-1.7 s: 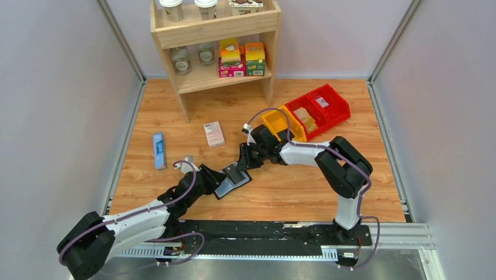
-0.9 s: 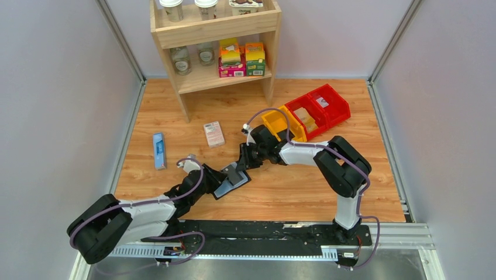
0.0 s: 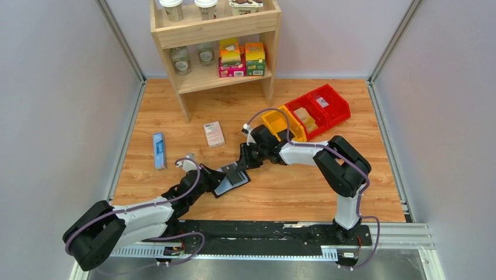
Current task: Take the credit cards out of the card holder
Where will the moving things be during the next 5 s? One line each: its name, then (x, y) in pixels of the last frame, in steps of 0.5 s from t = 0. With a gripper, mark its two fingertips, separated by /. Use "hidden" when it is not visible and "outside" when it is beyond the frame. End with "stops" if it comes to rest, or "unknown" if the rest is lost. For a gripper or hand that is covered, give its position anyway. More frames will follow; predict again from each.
black credit card: (233, 175) (231, 178) (230, 178) (230, 179) (230, 179) (230, 179) (231, 177) (231, 176) (231, 177) (227, 178) (222, 180)
robot's left gripper: (226, 173)/(226, 173) (223, 177)/(223, 177) (223, 178)/(223, 178) (223, 178)/(223, 178) (223, 178)/(223, 177) (222, 179)/(224, 176) (223, 178)/(226, 175) (225, 173)/(225, 173) (226, 176)/(226, 176) (223, 176)/(223, 176) (218, 182)/(218, 182)

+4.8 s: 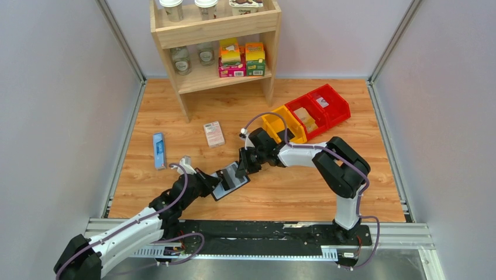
black credit card: (226, 179) (213, 181) (217, 168) (230, 154) (234, 150) (244, 157) (250, 170) (246, 168) (240, 159) (235, 151) (233, 147)
robot's left gripper: (220, 179)/(220, 179) (208, 180)/(208, 180) (210, 170)/(210, 170) (226, 152)/(226, 152) (226, 151)/(226, 151) (222, 156)/(232, 157) (237, 161)/(244, 169) (246, 171)/(246, 171) (233, 156)/(233, 156) (228, 150)/(228, 150) (227, 148)/(227, 148)
robot's right gripper: (237, 175)/(238, 175) (237, 175)/(238, 175) (241, 169)/(249, 169) (237, 158)/(244, 161) (237, 154)/(237, 154) (249, 156)/(249, 156) (256, 175)/(256, 175) (255, 178)/(256, 178) (252, 173)/(257, 165) (240, 159)/(243, 156) (235, 152)/(235, 151)

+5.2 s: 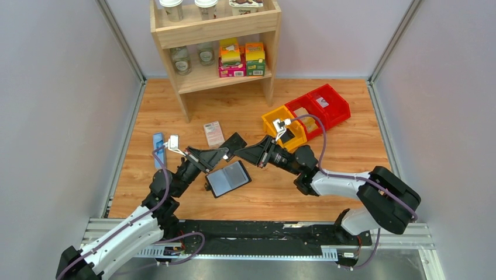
black credit card: (233, 146) (260, 123) (286, 128) (286, 134) stops
robot's left gripper: (226, 148)/(226, 148) (208, 158)/(216, 154) (200, 174)/(213, 169) (203, 176)/(216, 172) (209, 176)/(222, 172) (214, 180)/(223, 178) (212, 187)/(221, 184) (213, 189)/(221, 186) (215, 188)/(222, 186) stops
robot's right gripper: (235, 151)/(235, 151) (262, 128)/(262, 128) (289, 127)/(289, 127) (284, 135)/(284, 136) (288, 126)/(298, 129) (249, 162)/(260, 159) (239, 178)/(249, 174) (237, 181)/(247, 177) (236, 182)/(245, 178) (233, 183)/(244, 179) (229, 181)/(241, 176)

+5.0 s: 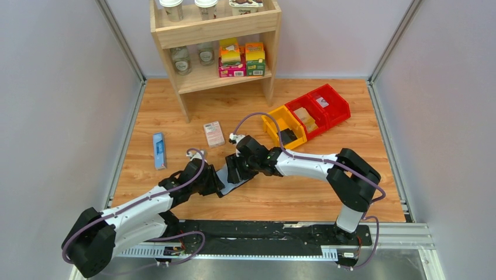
black credit card: hidden (238, 174) (238, 174) (238, 173) (237, 173) (235, 174) (235, 173) (235, 172) (233, 172) (227, 171) (220, 167)
robot's left gripper: (219, 188)/(225, 186) (212, 190)/(221, 186) (202, 189)/(212, 183) (218, 177)/(225, 173) (226, 173)/(232, 168) (227, 177)/(233, 171) (230, 172)/(232, 170) (231, 172)/(233, 171) (232, 172)/(232, 172) (224, 175)/(224, 175) (215, 169)/(215, 169)
robot's right gripper: (229, 181)/(240, 176) (217, 187)/(226, 182) (219, 188)/(227, 184) (239, 161)/(243, 160) (241, 168)/(243, 168) (240, 171)/(241, 171) (240, 171)/(241, 171) (240, 171)/(241, 170) (240, 171)/(242, 170) (240, 171)/(242, 170) (238, 166)/(245, 165)

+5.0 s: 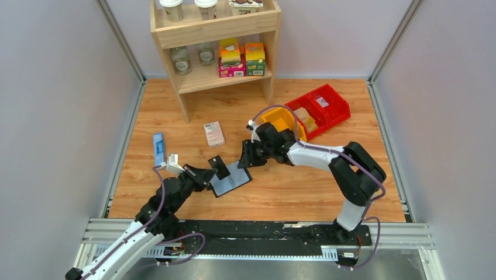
black credit card: (219, 168) (223, 156) (227, 150) (235, 146) (248, 167) (251, 176) (251, 165) (250, 154) (250, 149) (250, 147) (279, 124)
robot's left gripper: (216, 169)/(216, 169) (219, 157)/(219, 157) (224, 153)/(224, 153) (223, 156)/(227, 154) (228, 154)/(240, 163) (245, 170)/(247, 177) (247, 169)/(247, 169) (244, 154)/(244, 154) (246, 146)/(246, 146) (241, 148)/(242, 149) (213, 157)/(223, 153)
robot's right gripper: (239, 167)/(245, 166) (232, 162)/(240, 161) (231, 154)/(236, 154) (242, 149)/(242, 149) (254, 168)/(254, 168) (258, 176)/(258, 176) (257, 180)/(261, 164) (255, 162)/(261, 154) (251, 154)/(251, 152) (251, 151)/(251, 151) (276, 126)/(276, 126)

